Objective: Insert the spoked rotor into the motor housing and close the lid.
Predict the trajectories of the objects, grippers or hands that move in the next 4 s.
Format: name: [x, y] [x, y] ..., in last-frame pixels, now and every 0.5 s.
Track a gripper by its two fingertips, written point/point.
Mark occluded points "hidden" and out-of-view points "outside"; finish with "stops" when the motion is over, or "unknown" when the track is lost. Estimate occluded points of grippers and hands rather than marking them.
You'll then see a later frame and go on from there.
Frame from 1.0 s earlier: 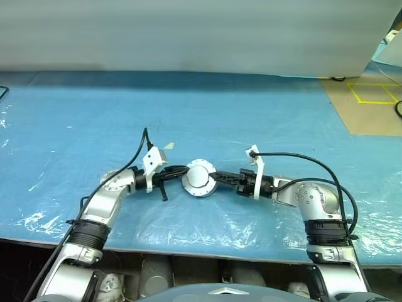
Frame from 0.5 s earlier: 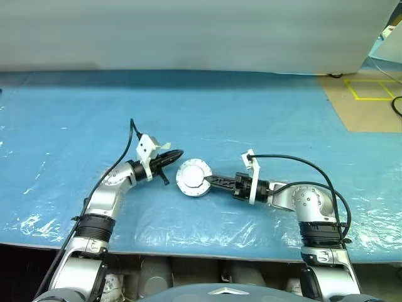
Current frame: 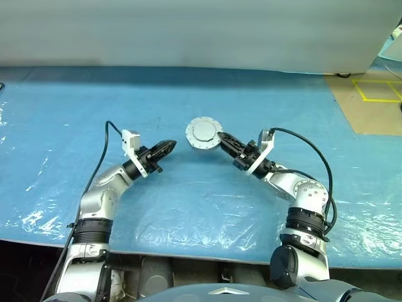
round silver motor housing: [204, 133] [204, 131] [198, 136] [196, 135] [186, 129] [143, 116] [127, 125] [124, 128] [126, 128]
left gripper: [177, 142]/[173, 147] [194, 138]/[190, 146] [198, 134]/[194, 143] [200, 134]/[196, 142] [192, 127]/[188, 135] [148, 111]/[147, 120] [129, 117]/[130, 124] [124, 110]/[116, 116] [129, 101]/[106, 105]
right gripper: [218, 133]/[219, 142] [217, 132]/[218, 142] [210, 137]/[212, 147] [208, 137]/[210, 147] [213, 124]/[211, 139] [221, 111]/[214, 125] [221, 110]/[214, 123] [213, 120]/[214, 126] [203, 131]/[215, 130]

